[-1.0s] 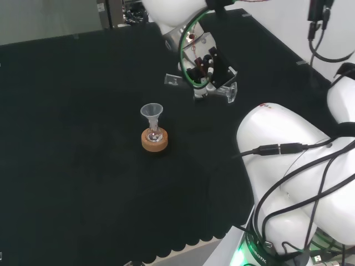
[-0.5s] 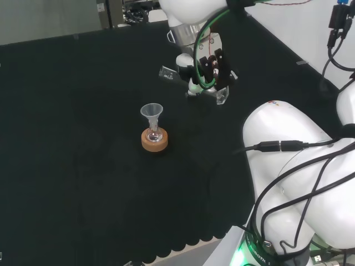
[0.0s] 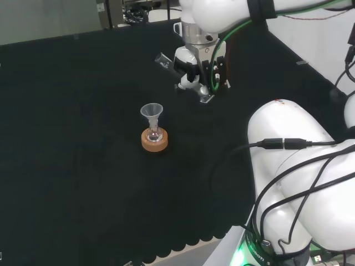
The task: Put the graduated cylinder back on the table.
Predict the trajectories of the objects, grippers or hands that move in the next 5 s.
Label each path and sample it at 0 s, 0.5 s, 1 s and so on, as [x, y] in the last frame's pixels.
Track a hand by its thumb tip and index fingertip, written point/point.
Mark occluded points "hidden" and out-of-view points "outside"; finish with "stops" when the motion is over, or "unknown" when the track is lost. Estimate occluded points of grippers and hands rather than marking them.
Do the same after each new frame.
clear glass graduated cylinder: [184, 79] [183, 76] [182, 80] [180, 83] [177, 86] [177, 87] [178, 88] [179, 88] [180, 89] stops
robot hand: [177, 87]/[175, 68] [174, 84]/[176, 68] [172, 86]/[174, 73] [170, 88]/[172, 77] [168, 90]/[170, 81] [168, 91]/[170, 82] [168, 91]/[168, 82] [168, 89]/[168, 77] [167, 82]/[169, 62] [173, 69]/[177, 47] [183, 52]/[187, 26]

